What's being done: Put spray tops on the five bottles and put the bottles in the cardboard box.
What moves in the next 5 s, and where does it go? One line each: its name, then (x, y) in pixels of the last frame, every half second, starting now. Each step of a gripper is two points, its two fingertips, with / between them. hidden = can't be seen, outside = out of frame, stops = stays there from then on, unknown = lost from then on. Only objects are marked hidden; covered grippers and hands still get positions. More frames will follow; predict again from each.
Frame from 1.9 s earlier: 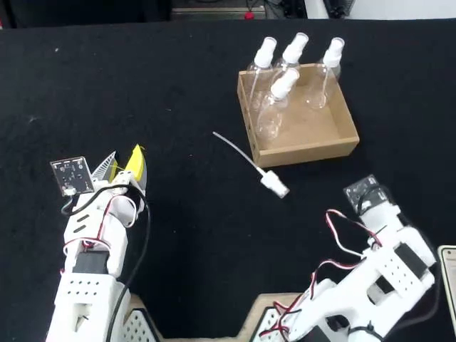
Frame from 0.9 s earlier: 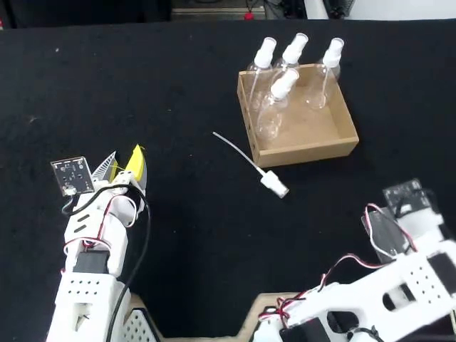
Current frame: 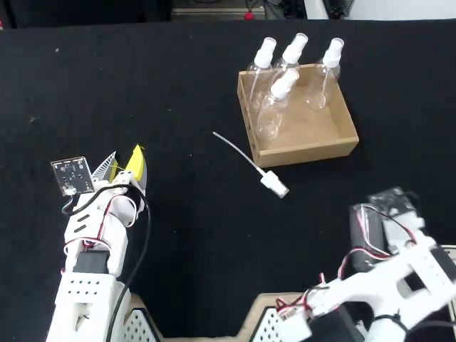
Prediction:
clear plastic bottle: (368, 240) (351, 241) (350, 238) (350, 235) (350, 232) (350, 232) (349, 231) (349, 233) (349, 242) hidden hidden
right gripper: (383, 246)/(400, 238) (353, 232)/(375, 227) (352, 238)/(370, 229) (352, 245)/(366, 232) (351, 251)/(362, 235) (353, 253)/(361, 236) (355, 256)/(359, 237) (355, 259)/(357, 239) (348, 262)/(349, 242) (348, 254)/(357, 238) (361, 233)/(387, 231)

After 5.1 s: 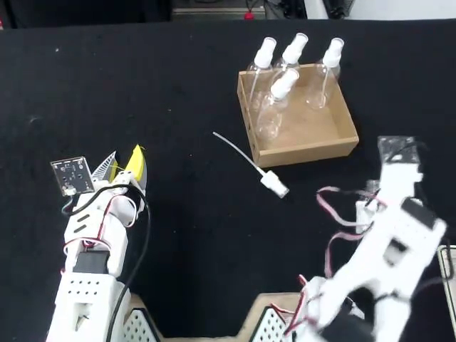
right gripper: (363, 229)/(393, 229) (369, 214)/(403, 221) (370, 211)/(404, 222) (372, 208)/(406, 224) (380, 202)/(414, 216) (389, 197)/(422, 208) (398, 191)/(430, 199) (391, 186)/(422, 196) (385, 181)/(414, 193) (377, 182)/(405, 194) (373, 187)/(399, 199)

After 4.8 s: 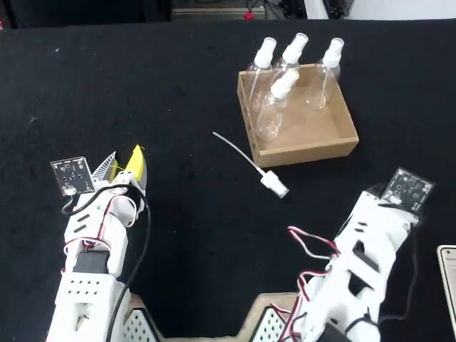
right gripper: (372, 188)/(398, 199) (375, 186)/(400, 198) (373, 189)/(398, 202) (377, 193)/(403, 204) (380, 187)/(406, 199) (383, 179)/(409, 191) (385, 172)/(412, 185) (385, 173)/(411, 184) (384, 173)/(410, 184) (388, 171)/(415, 183) (394, 169)/(421, 182)

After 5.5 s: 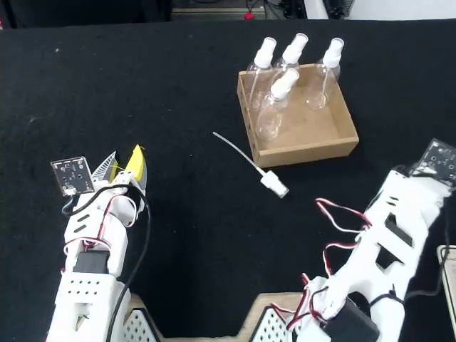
clear plastic bottle: hidden hidden (323, 175) (314, 175) (308, 174) (306, 171) (281, 175) (275, 172) (258, 173) (238, 174) (254, 174)
white spray top with tube: (263, 174) (263, 174) (263, 174) (263, 174) (262, 173) (259, 174) (246, 178) (244, 178) stops
left gripper: (115, 151)/(138, 144) (126, 157)/(149, 153) (137, 163)/(161, 163) (134, 165)/(157, 163) (130, 165)/(153, 162) (130, 165)/(153, 162) (130, 164)/(153, 161) (130, 161)/(153, 158) (130, 160)/(152, 157) (130, 160)/(152, 157) (126, 160)/(149, 157)
right gripper: (400, 167)/(427, 180) (361, 165)/(391, 175) (322, 163)/(354, 169) (296, 164)/(329, 165) (289, 164)/(323, 164) (290, 162)/(323, 164) (264, 167)/(297, 163) (258, 163)/(291, 160) (240, 167)/(274, 160) (219, 173)/(254, 162) (236, 171)/(270, 162)

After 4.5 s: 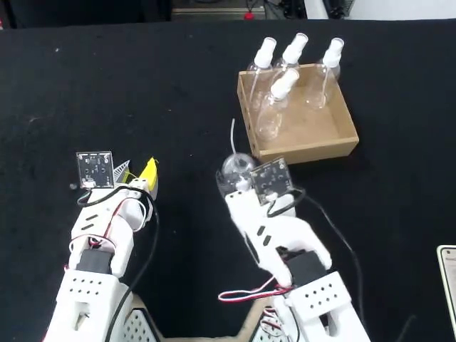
clear plastic bottle: (238, 174) (254, 174) (269, 174) (271, 167) (242, 167) (255, 162) (279, 168) (314, 185) (316, 185) (321, 185) (321, 185)
white spray top with tube: (239, 178) (240, 178) (242, 179) (242, 179) (212, 185) (201, 191) (194, 195) (194, 195) (194, 195) (193, 197) (191, 199)
left gripper: (130, 160)/(152, 157) (126, 160)/(149, 157) (123, 160)/(145, 156) (123, 160)/(145, 156) (123, 160)/(145, 156) (123, 160)/(146, 157) (142, 170)/(159, 174) (180, 192)/(187, 210) (195, 202)/(197, 224) (199, 206)/(204, 227) (198, 212)/(204, 228)
right gripper: (219, 173)/(254, 162) (236, 171)/(270, 162) (252, 168)/(286, 162) (255, 167)/(287, 160) (226, 170)/(257, 158) (237, 164)/(270, 155) (262, 168)/(295, 162) (297, 182)/(330, 181) (298, 182)/(332, 181) (304, 182)/(337, 182) (304, 182)/(337, 182)

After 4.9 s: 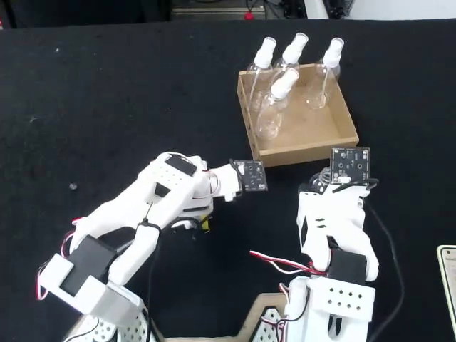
clear plastic bottle: (321, 185) (321, 185) (321, 185) (291, 180) (247, 164) (235, 166) (234, 169) (234, 169) (234, 169) (239, 172) (285, 136)
white spray top with tube: (191, 199) hidden hidden hidden (125, 61) (196, 74) (238, 91) (246, 108) (246, 155) (247, 157) (294, 116)
left gripper: (198, 212)/(205, 229) (196, 212)/(202, 226) (193, 210)/(197, 222) (161, 145)/(172, 151) (124, 62)/(148, 64) (187, 56)/(216, 64) (232, 72)/(259, 85) (242, 90)/(266, 103) (232, 93)/(266, 110) (119, 107)/(152, 110) (120, 139)/(149, 141)
right gripper: (304, 182)/(337, 182) (304, 182)/(337, 182) (304, 182)/(337, 182) (272, 179)/(307, 173) (224, 163)/(264, 150) (217, 167)/(252, 155) (218, 171)/(250, 160) (218, 171)/(250, 160) (218, 171)/(250, 160) (221, 172)/(255, 161) (268, 131)/(301, 127)

